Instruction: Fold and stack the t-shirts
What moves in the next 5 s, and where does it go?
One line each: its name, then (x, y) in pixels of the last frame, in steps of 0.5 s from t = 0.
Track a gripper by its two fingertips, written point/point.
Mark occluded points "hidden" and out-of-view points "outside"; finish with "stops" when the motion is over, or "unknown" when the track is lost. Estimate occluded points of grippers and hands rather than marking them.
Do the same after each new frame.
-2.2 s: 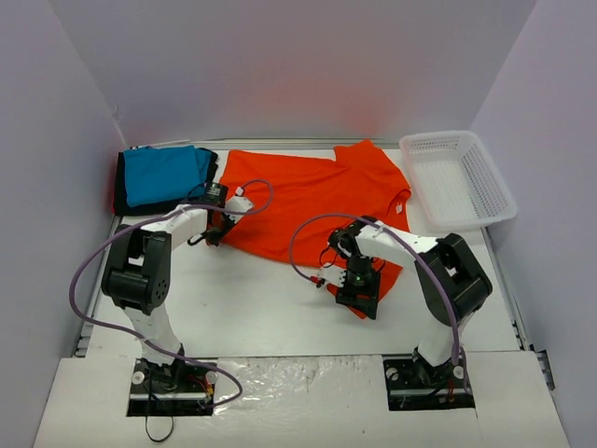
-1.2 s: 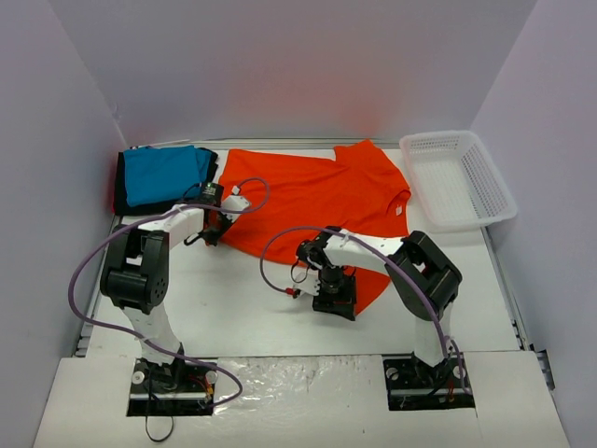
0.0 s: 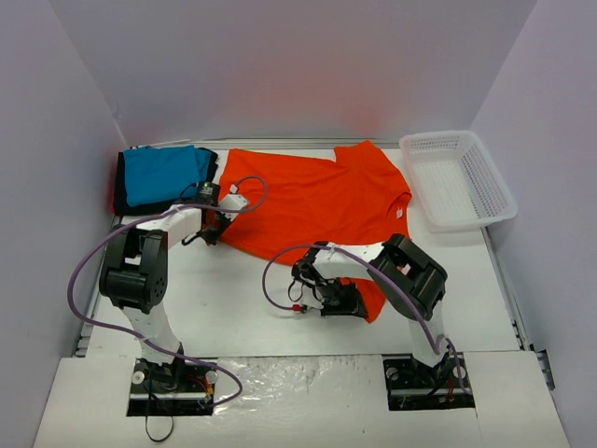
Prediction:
orange t-shirt: (322, 213) (320, 214) (311, 221) (306, 225) (304, 221) (305, 217) stops
robot's left gripper: (213, 239)/(214, 240) (211, 247)/(212, 248) (200, 260)/(202, 261) (195, 274)/(197, 275) (196, 261)/(198, 262) (201, 254)/(202, 256) (200, 244)/(202, 245) (196, 234)/(208, 246) (185, 236)/(199, 249) (184, 260)/(195, 275) (191, 255)/(197, 264)
robot's right gripper: (365, 317)/(365, 315) (366, 306)/(366, 304) (377, 302)/(377, 300) (388, 286)/(389, 284) (381, 243)/(382, 241) (369, 215)/(370, 213) (367, 216)/(368, 214) (367, 210)/(369, 208) (362, 206)/(367, 200) (382, 224)/(387, 218) (386, 236)/(393, 230)

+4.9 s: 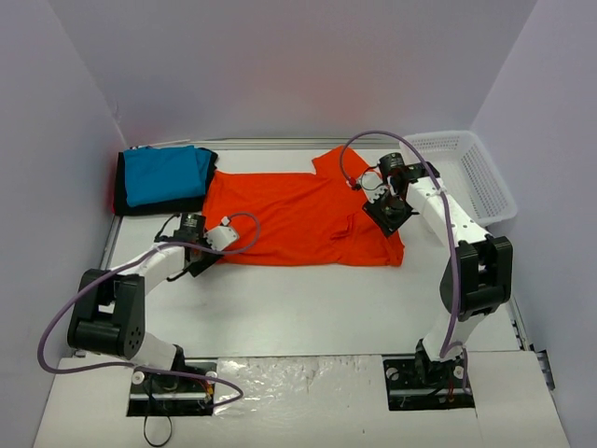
orange t-shirt: (305, 215) (305, 215) (305, 215) (305, 216) (306, 218) (309, 217) (312, 226) (312, 241) (311, 248) stops
robot's left gripper: (188, 255)/(197, 266) (198, 257)/(199, 259) (199, 259)/(200, 261) (197, 262)/(199, 264) (198, 263)/(199, 265) (194, 249)/(195, 251) (188, 255)/(190, 256) (185, 269)/(186, 271) (186, 277)/(195, 294) (189, 263)/(201, 278) (189, 258)/(202, 272)
robot's right gripper: (386, 236)/(393, 229) (386, 237)/(392, 231) (386, 260)/(396, 250) (393, 271)/(402, 263) (399, 268)/(400, 266) (416, 259)/(417, 258) (423, 265)/(425, 264) (424, 282)/(425, 280) (422, 291)/(429, 282) (380, 278)/(384, 271) (362, 279)/(366, 273)

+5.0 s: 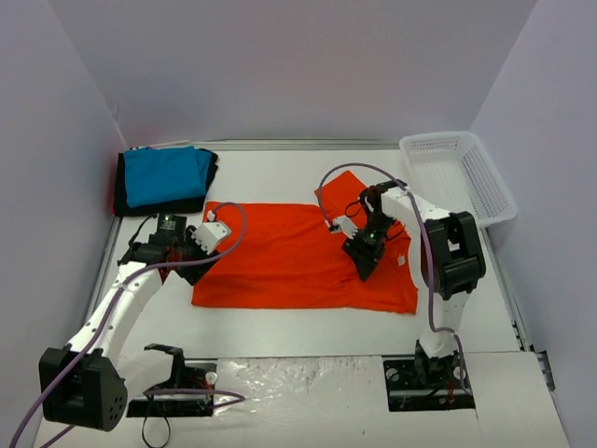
robot's left gripper: (189, 258)/(202, 272) (189, 262)/(202, 275) (189, 262)/(202, 275) (188, 261)/(201, 274) (181, 222)/(206, 241) (204, 200)/(222, 206) (209, 210)/(222, 218) (207, 205)/(221, 213) (210, 204)/(216, 207) (214, 206)/(215, 206) (215, 214)/(216, 215)
robot's right gripper: (362, 279)/(366, 273) (354, 276)/(356, 273) (349, 271)/(350, 270) (344, 260)/(345, 259) (342, 230)/(347, 221) (359, 218)/(366, 209) (357, 226)/(363, 218) (355, 229)/(361, 221) (355, 232)/(361, 225) (356, 232)/(363, 224) (361, 169)/(373, 160)

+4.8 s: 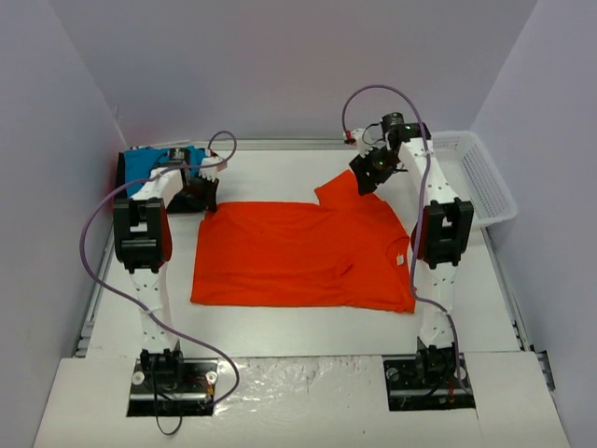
orange t-shirt: (309, 251) (309, 251) (309, 251) (309, 251) (309, 251) (308, 250) (308, 250) (309, 255) (309, 263) (309, 269) (310, 272)
robot's left gripper: (215, 210)/(216, 211) (214, 216)/(216, 217) (214, 216)/(216, 217) (215, 217)/(216, 217) (214, 217)/(215, 217) (212, 213)/(213, 213) (208, 205)/(209, 206) (207, 223)/(208, 224) (202, 231)/(203, 232) (198, 243)/(200, 244) (196, 259)/(198, 261)
robot's right gripper: (360, 194)/(369, 185) (345, 186)/(359, 178) (340, 178)/(355, 169) (341, 181)/(353, 174) (342, 179)/(346, 176) (344, 177)/(345, 176) (355, 177)/(357, 176) (361, 191)/(362, 190) (368, 210)/(370, 208) (376, 225)/(377, 223) (381, 244)/(382, 243)

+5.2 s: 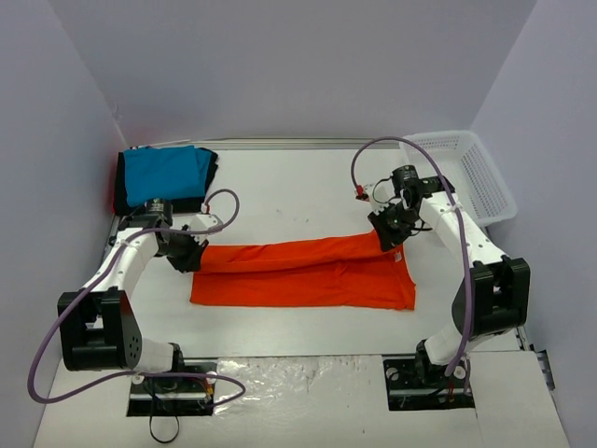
robot's left gripper: (197, 267)/(198, 269) (192, 272)/(201, 283) (190, 263)/(199, 273) (191, 250)/(199, 257) (194, 246)/(203, 252) (200, 251)/(202, 252) (202, 251)/(203, 252) (203, 251)/(204, 252) (203, 251)/(204, 251) (200, 235)/(202, 236) (196, 237)/(197, 238)
robot's right gripper: (383, 250)/(384, 249) (376, 269)/(384, 261) (370, 238)/(379, 230) (373, 239)/(382, 232) (376, 241)/(385, 235) (379, 241)/(387, 235) (379, 240)/(388, 234) (382, 233)/(387, 230) (386, 234)/(388, 234) (398, 238)/(399, 237) (401, 240)/(402, 239)

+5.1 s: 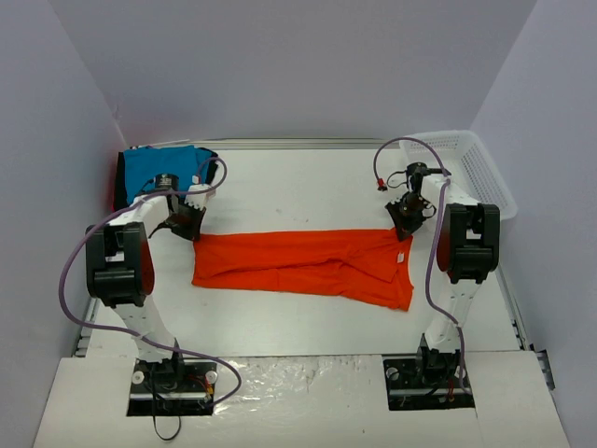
orange t-shirt: (310, 264) (311, 264) (311, 264) (311, 264) (305, 254) (286, 229) (274, 231) (275, 229) (276, 228) (277, 228) (296, 245)
robot's left gripper: (196, 239)/(197, 240) (191, 231)/(201, 235) (166, 208)/(184, 217) (164, 251)/(182, 261) (147, 241)/(170, 252) (142, 231)/(165, 241) (141, 231)/(164, 240) (142, 230)/(167, 239) (111, 233)/(140, 234) (115, 234)/(143, 235) (120, 234)/(148, 236)
robot's right gripper: (401, 240)/(402, 239) (395, 231)/(402, 228) (389, 236)/(390, 235) (398, 284)/(400, 283) (386, 252)/(387, 252) (349, 183)/(350, 182) (327, 164)/(328, 163) (294, 173)/(295, 172) (261, 252)/(261, 250) (263, 272)/(263, 270) (298, 289)/(299, 288)

